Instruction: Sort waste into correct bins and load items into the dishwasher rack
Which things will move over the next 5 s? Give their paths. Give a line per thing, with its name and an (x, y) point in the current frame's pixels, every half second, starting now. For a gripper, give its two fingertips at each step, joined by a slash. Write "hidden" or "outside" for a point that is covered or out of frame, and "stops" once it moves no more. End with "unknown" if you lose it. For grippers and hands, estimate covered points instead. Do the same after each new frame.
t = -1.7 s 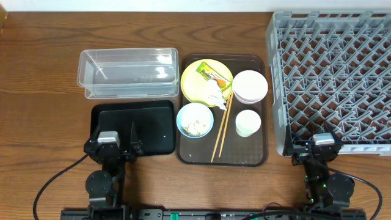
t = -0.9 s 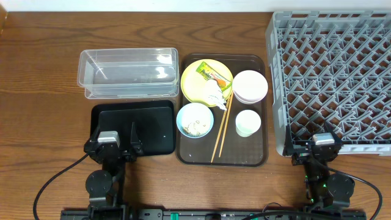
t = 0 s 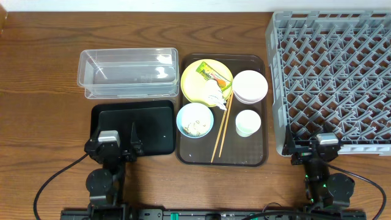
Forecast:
crumpled white napkin: (214, 95) (214, 95) (214, 95) (214, 95) (215, 95) (215, 95) hidden hidden (158, 73) stops
left gripper: (98, 125)/(134, 122) (116, 109)/(139, 115) (134, 92)/(144, 108) (156, 80)/(156, 102) (193, 85)/(191, 101) (214, 84)/(211, 96) (209, 75)/(207, 85) (205, 65)/(203, 74) (213, 68)/(210, 81) (217, 74)/(214, 86) (215, 76)/(214, 83)
right gripper: (288, 127)/(325, 125) (290, 127)/(315, 117) (293, 127)/(306, 109) (294, 126)/(298, 102) stops

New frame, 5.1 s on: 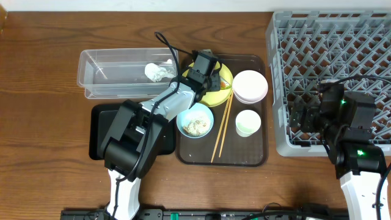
green snack wrapper: (214, 76) hidden hidden hidden hidden (158, 69) stops
light blue bowl: (195, 120) (195, 120) (195, 120) (195, 120) (194, 120) (194, 120) (186, 114) (162, 116) (153, 121) (153, 123) (149, 120)
rice food scraps: (195, 127) (195, 127) (195, 127) (195, 127) hidden hidden hidden (153, 122) (146, 130) (145, 135) (148, 136)
left gripper: (215, 77)/(214, 82) (198, 77)/(197, 82) (182, 77)/(181, 82) (172, 80)/(172, 85) (188, 100)/(193, 106) (205, 120)/(215, 127) (201, 118)/(206, 121) (168, 109)/(172, 112) (153, 112)/(154, 110) (148, 113)/(147, 108) (143, 109)/(142, 105)

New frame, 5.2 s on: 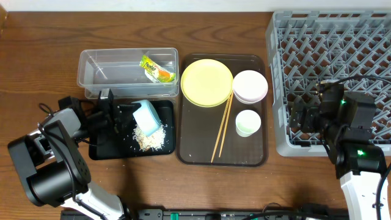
light blue bowl: (147, 118) (147, 112) (177, 118) (192, 120) stops
white cup: (248, 123) (248, 123) (248, 123) (248, 123) (248, 123) (247, 122) (242, 119) (246, 111) (250, 103) (252, 97) (254, 91)
left gripper: (140, 107)/(139, 103) (144, 106)/(143, 102) (182, 120)/(185, 121) (202, 129)/(206, 133) (215, 119)/(224, 123) (231, 120)/(238, 114) (230, 120)/(235, 118) (232, 113)/(236, 109) (235, 106)/(237, 101) (227, 107)/(227, 100) (215, 110)/(214, 101)
right gripper: (293, 126)/(296, 101) (292, 127)/(295, 103) (292, 128)/(295, 104) (291, 128)/(294, 104) (291, 128)/(294, 104) (291, 128)/(294, 104) (286, 127)/(289, 103) (269, 121)/(275, 97) (253, 116)/(260, 91) (250, 108)/(258, 87) (250, 100)/(260, 83)

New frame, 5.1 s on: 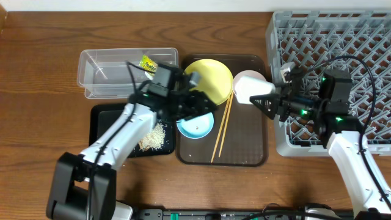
white cup: (254, 90) (309, 92) (338, 113) (337, 120) stops
left gripper: (214, 110)/(213, 101) (166, 99)/(164, 115) (155, 99)/(155, 119) (155, 99)/(154, 120) (152, 102)/(152, 122) (145, 106)/(148, 126) stops
right gripper: (250, 99)/(260, 82) (305, 106)/(309, 84) (328, 114)/(343, 108) (325, 111)/(350, 121) (311, 104)/(332, 108) (281, 92)/(281, 75) (260, 94)/(268, 93) (247, 96)/(258, 105) (248, 97)/(257, 105) (249, 98)/(255, 104) (252, 95)/(257, 100)

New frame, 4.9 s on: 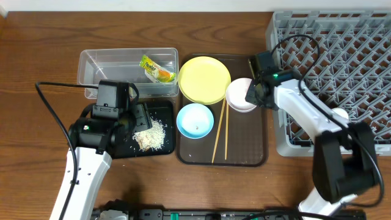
pale pink bowl: (243, 95) (263, 70) (299, 54) (320, 37) (323, 28) (326, 20) (315, 22) (304, 24) (293, 38) (290, 43) (290, 43)
left gripper: (145, 106)/(148, 126) (145, 106)/(148, 126) (145, 106)/(148, 126) (145, 106)/(148, 126) (145, 106)/(148, 126) (145, 106)/(148, 126) (145, 106)/(148, 126) (145, 106)/(148, 126) (145, 106)/(148, 126) (142, 111)/(146, 129) (137, 114)/(143, 132)
right gripper: (249, 98)/(254, 102) (272, 80)/(277, 84) (300, 64)/(306, 67) (314, 46)/(321, 49) (319, 36)/(325, 38) (323, 26)/(329, 27) (313, 27)/(320, 28) (304, 29)/(310, 29) (294, 40)/(301, 39) (267, 60)/(280, 58) (221, 102)/(230, 109)

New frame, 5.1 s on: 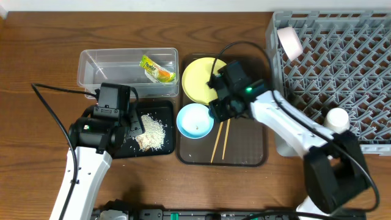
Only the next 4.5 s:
light blue bowl: (195, 121) (196, 124) (243, 68) (337, 5) (348, 14) (348, 19) (345, 20) (343, 22) stops
right gripper: (212, 110)/(221, 119) (208, 117)/(214, 120) (257, 71)/(261, 74) (335, 17)/(341, 18) (348, 21)/(354, 23) (350, 24)/(356, 26) (348, 27)/(354, 29) (346, 29)/(352, 30) (342, 30)/(349, 32) (339, 29)/(349, 31)

